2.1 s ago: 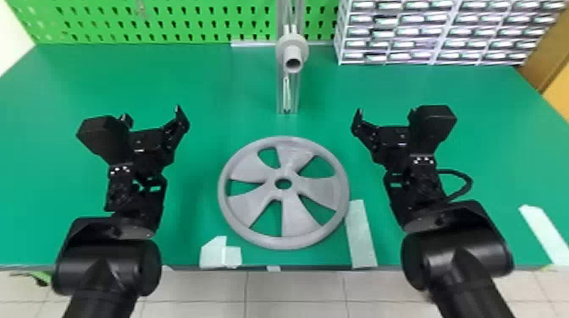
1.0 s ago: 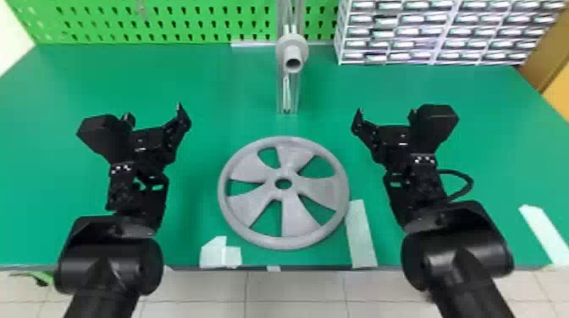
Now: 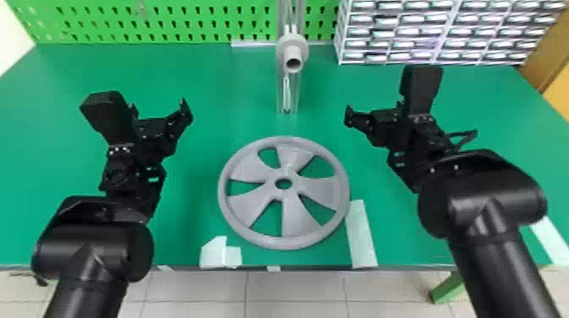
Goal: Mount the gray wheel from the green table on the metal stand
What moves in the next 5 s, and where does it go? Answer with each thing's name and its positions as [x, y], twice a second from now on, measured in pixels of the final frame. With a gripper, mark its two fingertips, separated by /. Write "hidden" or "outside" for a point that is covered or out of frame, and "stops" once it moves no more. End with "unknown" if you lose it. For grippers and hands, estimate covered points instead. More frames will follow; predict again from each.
robot's left gripper: [135, 102]/[182, 98] [136, 102]/[183, 98] [137, 103]/[184, 100] [138, 103]/[185, 100] [139, 102]/[186, 100] [140, 99]/[187, 98] [141, 96]/[188, 96] [142, 95]/[189, 95] [143, 93]/[190, 93] stops
robot's right gripper: [352, 104]/[399, 101] [346, 98]/[390, 90] [336, 106]/[375, 95] [328, 119]/[362, 105] [329, 129]/[360, 112] [324, 138]/[353, 118] [322, 146]/[351, 124] [325, 154]/[353, 132] [327, 162]/[355, 142] stops

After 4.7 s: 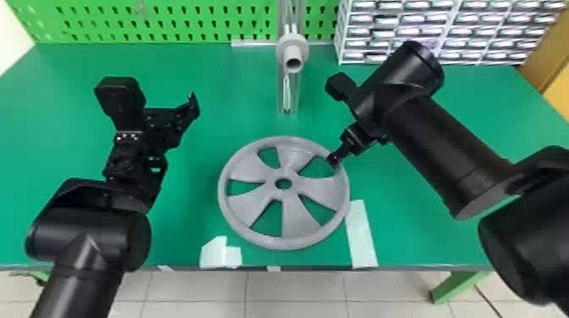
gray five-spoke wheel: [284, 188] [284, 188] [284, 188] [284, 188] [289, 189] [289, 186] [282, 178] [276, 171] [273, 166] [273, 164] [274, 161]
robot's left gripper: [144, 90]/[191, 91] [144, 90]/[191, 91] [144, 89]/[191, 90] [145, 88]/[192, 89] [145, 89]/[192, 90] [146, 90]/[193, 91] [143, 85]/[190, 87] [139, 83]/[186, 84] [135, 76]/[183, 76] [134, 75]/[181, 75] [125, 68]/[172, 66]
robot's right gripper: [332, 164]/[360, 144] [325, 163]/[354, 145] [321, 169]/[349, 151] [325, 170]/[343, 158] [330, 164]/[335, 161] [330, 161]/[333, 159] [325, 149]/[328, 147] [316, 140]/[320, 138] [323, 135]/[327, 133] [326, 138]/[331, 136] [327, 132]/[332, 129]

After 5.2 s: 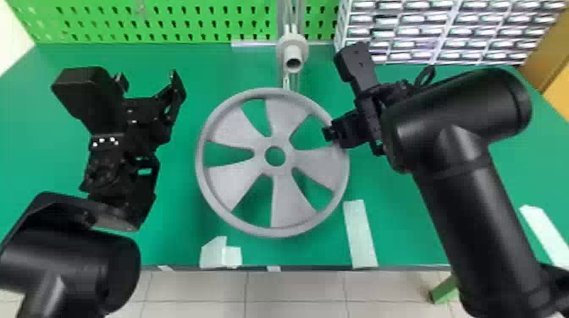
gray five-spoke wheel: [274, 160] [275, 149] [276, 138] [277, 126] [281, 111] [286, 97] [289, 91] [292, 84] [289, 79] [285, 76] [281, 73]
robot's left gripper: [124, 71]/[172, 69] [143, 85]/[193, 84] [142, 87]/[194, 88] [137, 94]/[190, 95] [142, 102]/[196, 103] [145, 107]/[197, 109] [153, 113]/[203, 116] [164, 115]/[211, 119] [180, 121]/[222, 123] [197, 121]/[233, 120] [204, 116]/[238, 113]
robot's right gripper: [325, 130]/[329, 128] [322, 122]/[327, 119] [332, 110]/[337, 108] [338, 94]/[343, 92] [348, 82]/[354, 80] [359, 72]/[366, 71] [365, 70]/[372, 69] [374, 70]/[380, 70] [374, 67]/[381, 67] [372, 62]/[379, 62] [369, 58]/[376, 58]

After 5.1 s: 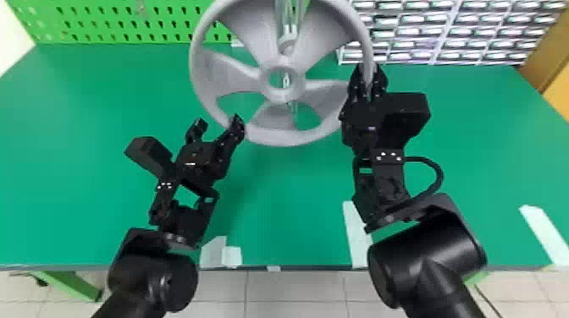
gray five-spoke wheel: [280, 73] [280, 71] [284, 75] [279, 77] [281, 76] [288, 76] [295, 80] [304, 82] [309, 80] [306, 79] [301, 77]
robot's left gripper: [205, 116]/[238, 112] [206, 108]/[236, 103] [203, 100]/[233, 94] [220, 99]/[245, 95] [230, 98]/[244, 96] [231, 87]/[240, 85] [242, 93]/[252, 91] [261, 100]/[270, 100] [266, 99]/[275, 99] [261, 94]/[270, 94] [256, 94]/[265, 94]
robot's right gripper: [369, 58]/[376, 58] [368, 58]/[375, 58] [369, 65]/[376, 65] [364, 66]/[371, 66] [365, 64]/[372, 64] [370, 68]/[377, 68] [377, 72]/[384, 72] [385, 77]/[392, 77] [389, 72]/[396, 73] [384, 69]/[391, 69] [379, 66]/[386, 66]

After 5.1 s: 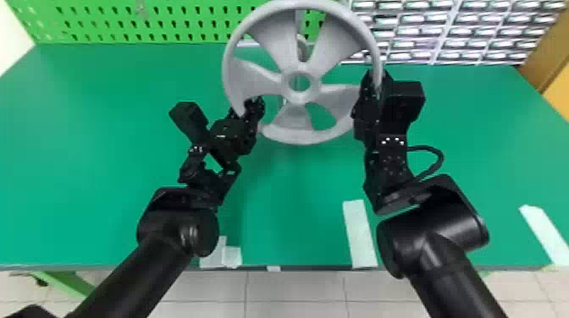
gray five-spoke wheel: [300, 76] [298, 74] [296, 69] [294, 67] [294, 63] stops
robot's left gripper: [254, 93]/[263, 93] [249, 91]/[259, 91] [243, 85]/[252, 85] [238, 84]/[248, 83] [239, 76]/[248, 76] [240, 74]/[249, 74] [237, 74]/[246, 74] [234, 72]/[243, 72] [234, 72]/[243, 72] [231, 69]/[241, 69] [227, 70]/[237, 69]
robot's right gripper: [378, 66]/[384, 66] [375, 63]/[381, 63] [374, 59]/[381, 59] [369, 58]/[376, 58] [371, 52]/[377, 52] stops

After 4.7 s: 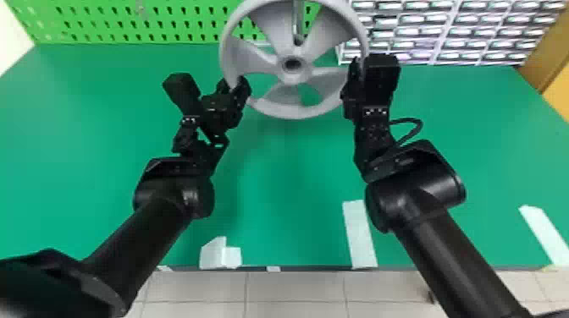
robot's left gripper: [230, 69]/[239, 68] [224, 71]/[234, 70] [226, 68]/[235, 67] [225, 66]/[235, 65] [225, 69]/[234, 68] [226, 65]/[235, 65] [223, 60]/[235, 60] [223, 62]/[240, 61] [220, 64]/[244, 63] [214, 66]/[242, 64] [211, 68]/[247, 65]
robot's right gripper: [371, 52]/[377, 52] [369, 51]/[375, 50] [369, 51]/[375, 51] [371, 53]/[377, 53] [373, 53]/[379, 52] [372, 49]/[378, 49] [370, 46]/[376, 46] [368, 48]/[374, 47] [367, 48]/[376, 47] [363, 47]/[379, 46] [357, 49]/[386, 47]

